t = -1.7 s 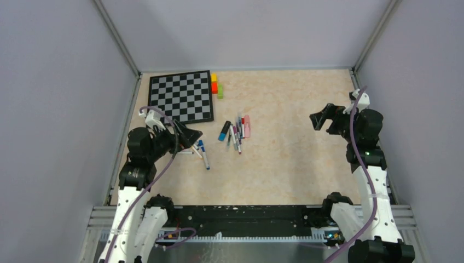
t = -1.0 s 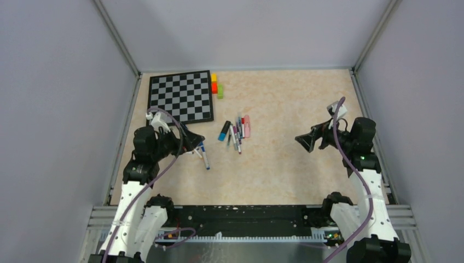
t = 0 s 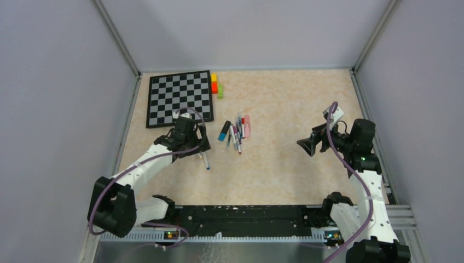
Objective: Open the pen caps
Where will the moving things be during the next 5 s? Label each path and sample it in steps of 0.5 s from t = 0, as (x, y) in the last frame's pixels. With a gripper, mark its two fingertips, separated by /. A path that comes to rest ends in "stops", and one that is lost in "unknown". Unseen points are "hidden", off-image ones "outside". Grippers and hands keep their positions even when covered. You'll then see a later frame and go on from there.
white marker with blue band: (204, 155) (204, 155) (204, 155) (207, 154) (219, 145) (243, 141) (269, 137) (280, 133) (285, 135) (285, 139) (285, 145)
dark blue marker cap: hidden hidden hidden hidden (224, 126) (243, 124) (268, 120) (278, 116) (282, 118) (282, 123) (280, 129)
robot's left gripper: (191, 152)/(209, 147) (198, 151)/(209, 148) (201, 153)/(207, 151) (204, 152)/(206, 152) (210, 147)/(212, 147) (245, 138)/(246, 138) (270, 132)/(271, 132) (281, 128)/(282, 128) (286, 130)/(287, 130) (269, 120)/(284, 131) (276, 128)/(288, 133)
robot's right gripper: (298, 140)/(312, 129) (298, 140)/(313, 129) (298, 140)/(313, 129) (298, 140)/(313, 129) (298, 141)/(311, 129) (291, 142)/(298, 130) (287, 140)/(291, 132) (280, 144)/(283, 138) (279, 140)/(279, 140) (279, 147)/(279, 146) (279, 152)/(279, 151)

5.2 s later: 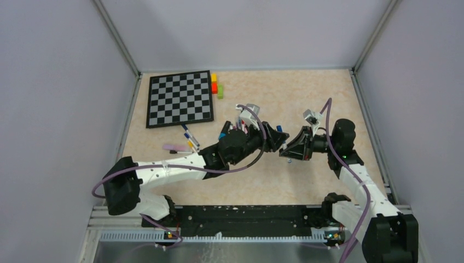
white marker with blue band: (285, 145) (285, 144) (284, 144) (283, 145) (294, 136) (301, 131) (300, 133) (298, 135) stops
dark blue marker cap: (280, 129) (280, 130) hidden hidden hidden hidden hidden hidden hidden (210, 169) (210, 169)
robot's left gripper: (279, 132)/(288, 134) (282, 129)/(287, 130) (281, 120)/(283, 120) (247, 66)/(249, 66) (233, 109)/(235, 109) (215, 154)/(218, 153) (209, 166)/(212, 166) (208, 168)/(211, 167) (208, 167)/(215, 165) (206, 157)/(220, 155) (214, 150)/(232, 152)
robot's right gripper: (279, 152)/(279, 151) (279, 153)/(279, 152) (278, 147)/(278, 146) (278, 152)/(278, 150) (294, 136)/(295, 135) (298, 135)/(300, 135) (296, 140)/(297, 140) (296, 140)/(298, 140) (296, 139)/(299, 139) (293, 140)/(303, 138) (294, 139)/(304, 134)

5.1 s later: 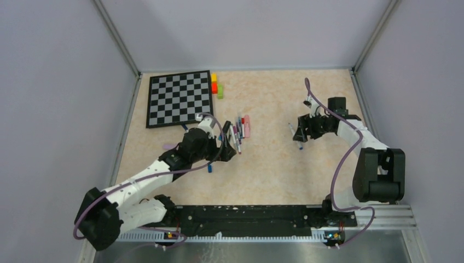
black highlighter with blue tip: (225, 130) hidden (225, 130) (225, 130) (223, 129) (221, 128) (239, 141) (257, 154) (275, 167) (279, 171) (279, 170)
light blue highlighter cap: (222, 137) hidden (222, 137) (222, 137) (220, 136) (217, 136) (234, 149) (250, 162) (266, 175) (270, 178) (270, 174)
robot's left gripper: (218, 150)/(235, 152) (220, 130)/(237, 134) (216, 130)/(228, 134) (219, 131)/(227, 134) (220, 132)/(225, 134) (217, 132)/(221, 133) (219, 131)/(223, 132) (253, 164)/(256, 165) (271, 172)/(273, 172) (275, 176)/(278, 176) (273, 175)/(278, 176)
robot's right gripper: (294, 138)/(304, 134) (293, 138)/(303, 133) (293, 139)/(302, 134) (293, 139)/(302, 134) (293, 139)/(302, 134) (293, 140)/(302, 134) (290, 142)/(296, 132) (289, 166)/(290, 147) (284, 175)/(280, 158) (280, 176)/(276, 167) (279, 173)/(278, 171)

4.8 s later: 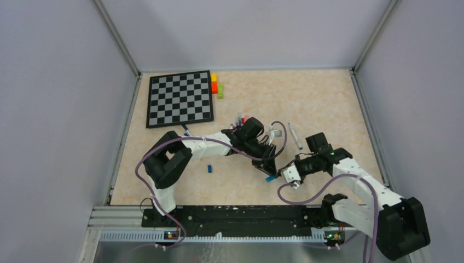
black highlighter with blue tip: (279, 173) (280, 164) (277, 154) (273, 148) (273, 147) (274, 148) (273, 149) (280, 145) (294, 138) (307, 133) (302, 138)
light blue highlighter cap: (270, 179) (269, 165) (267, 150) (265, 140) (266, 140) (267, 140) (231, 97) (216, 109) (216, 131) (217, 150) (217, 151)
robot's left gripper: (275, 176)/(277, 177) (259, 157)/(268, 164) (238, 148)/(248, 156) (250, 143)/(258, 148) (266, 138)/(269, 141) (268, 139)/(268, 139) (230, 90)/(230, 90) (218, 108)/(219, 108) (220, 135)/(220, 135) (218, 150)/(218, 150) (218, 152)/(219, 152)
robot's right gripper: (279, 173)/(278, 172) (280, 171)/(280, 169) (274, 153)/(274, 152) (272, 152)/(272, 151) (272, 152)/(272, 151) (273, 152)/(272, 152) (272, 152)/(272, 152) (278, 148)/(278, 147) (296, 135)/(296, 135) (305, 136)/(306, 136) (300, 138)/(305, 138)

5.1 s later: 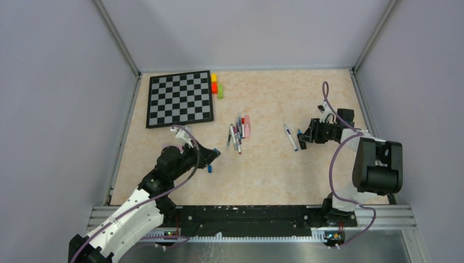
white marker with blue band: (291, 137) (281, 140) (273, 142) (266, 144) (260, 145) (258, 145) (257, 145) (258, 145) (264, 144) (280, 140) (291, 137)
light blue highlighter cap: (217, 152) (217, 156) (215, 164) (214, 170) stops
robot's left gripper: (218, 152)/(219, 152) (218, 157)/(219, 157) (217, 162)/(218, 162) (214, 169)/(215, 169) (212, 167)/(217, 167) (213, 157)/(217, 157) (237, 158)/(237, 158) (253, 151)/(253, 151) (259, 146)/(259, 146) (271, 138)/(271, 138) (233, 126)/(245, 128)

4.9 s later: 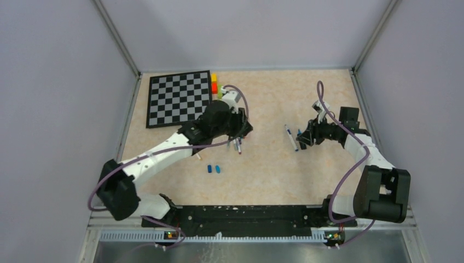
robot's left gripper: (245, 126)/(252, 128) (207, 137)/(225, 140) (208, 146)/(224, 149) (215, 143)/(227, 145) (221, 141)/(229, 142) (223, 143)/(229, 144) (225, 144)/(230, 145) (223, 145)/(229, 146) (224, 144)/(229, 145) (224, 144)/(225, 145) (220, 141)/(222, 141)

